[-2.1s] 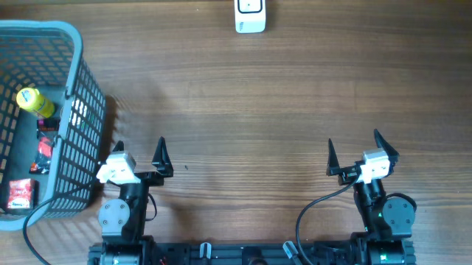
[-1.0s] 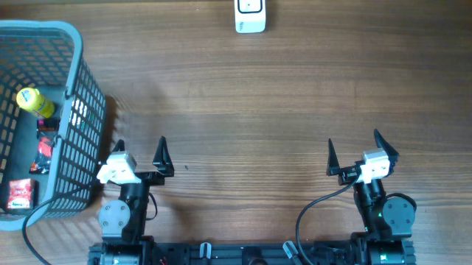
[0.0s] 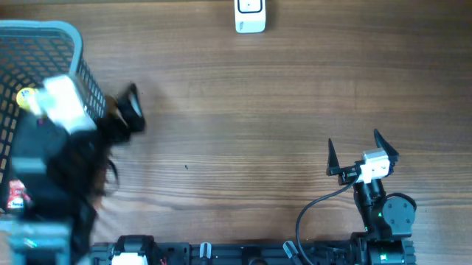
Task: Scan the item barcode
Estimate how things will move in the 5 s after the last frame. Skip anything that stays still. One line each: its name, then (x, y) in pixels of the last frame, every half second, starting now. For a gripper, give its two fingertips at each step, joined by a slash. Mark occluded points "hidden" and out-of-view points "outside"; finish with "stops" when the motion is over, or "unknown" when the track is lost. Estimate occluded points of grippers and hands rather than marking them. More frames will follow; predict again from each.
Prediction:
robot's left gripper: (85, 96)/(132, 86) outside/(44, 14) outside (10, 111)/(29, 77) (17, 107)/(41, 77) (24, 120)/(48, 91) (28, 117)/(47, 94) (21, 117)/(43, 91) (18, 114)/(39, 88) (23, 116)/(43, 92) (27, 112)/(38, 98)

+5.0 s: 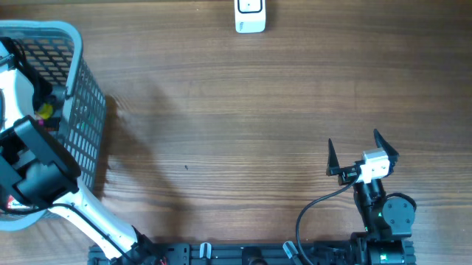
yellow Mentos bottle: (36, 105) (34, 107) (9, 73) (51, 53) (157, 59) (222, 74) (227, 99) (228, 112) stops
robot's left gripper: (27, 112)/(38, 98) (24, 115)/(35, 101) outside (16, 28)/(26, 7) (168, 21)/(185, 10) (218, 72)/(236, 69) (225, 91)/(242, 99) (229, 79)/(256, 95) (154, 16)/outside outside (40, 125)/(44, 88)

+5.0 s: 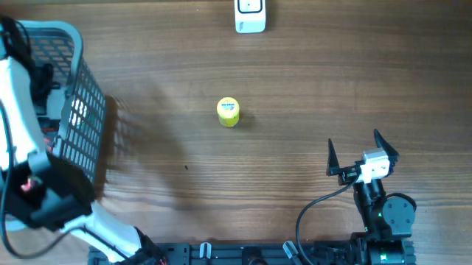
robot's left gripper: (40, 125)/(44, 88) (60, 124)/(64, 92) (70, 132)/(75, 102) (74, 129)/(78, 107) (76, 132)/(81, 105) (79, 130)/(84, 104) (82, 131)/(87, 107) (81, 129)/(86, 109) (81, 130)/(86, 109) (55, 109)/(57, 82) (41, 86)/(39, 53)

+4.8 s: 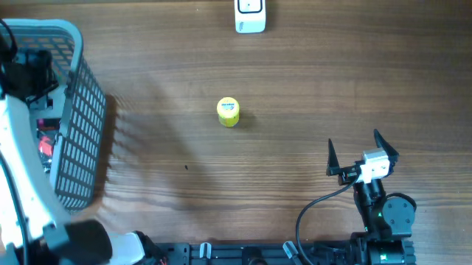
pull-tab tin can: hidden (46, 57) (133, 34) (181, 66) (189, 86) (197, 105) (202, 116) stops
robot's left gripper: (46, 93)/(45, 62) (44, 72)/(40, 38) (131, 43)/(141, 14) (169, 72)/(193, 58) (183, 94)/(207, 98) (190, 107)/(211, 114) (188, 119)/(208, 123) (182, 122)/(202, 125) (185, 107)/(206, 114) (181, 113)/(205, 120) (175, 109)/(202, 114)

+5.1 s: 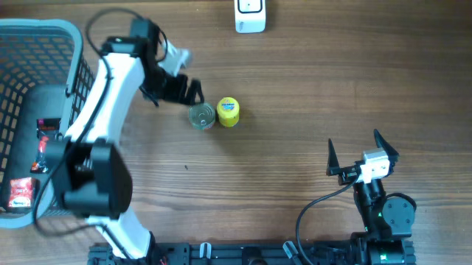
black and red packet: (45, 146) (45, 146) (45, 146) (45, 146) (45, 146) (45, 146) (45, 146) (46, 144) (47, 141) (46, 137) (45, 135)
robot's left gripper: (171, 94)/(201, 99) (72, 22)/(126, 10) outside/(11, 64) (13, 100)/(59, 90) (13, 124)/(51, 109) (27, 135)/(64, 123) (22, 143)/(60, 135) (41, 147)/(63, 144) (47, 146)/(54, 145) (46, 143)/(49, 143) (44, 142)/(55, 140)

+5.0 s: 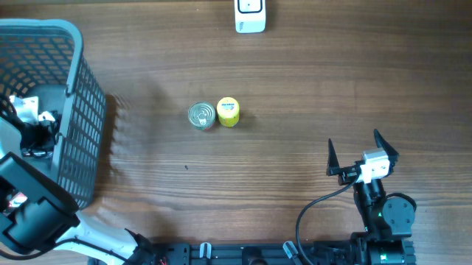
black and red packet: (45, 135) (42, 138) (46, 138) (47, 136) (49, 135) (49, 134) (50, 131) (53, 124) (50, 114) (41, 100) (24, 85)
robot's left gripper: (44, 142)/(55, 140) (31, 141)/(65, 134) (45, 138)/(77, 128) (49, 141)/(80, 128) (42, 146)/(75, 133) (37, 142)/(70, 129) (52, 133)/(66, 128) (63, 125)/(69, 123) (63, 123)/(72, 120) (37, 105)/(47, 102) (3, 92)/(17, 88)

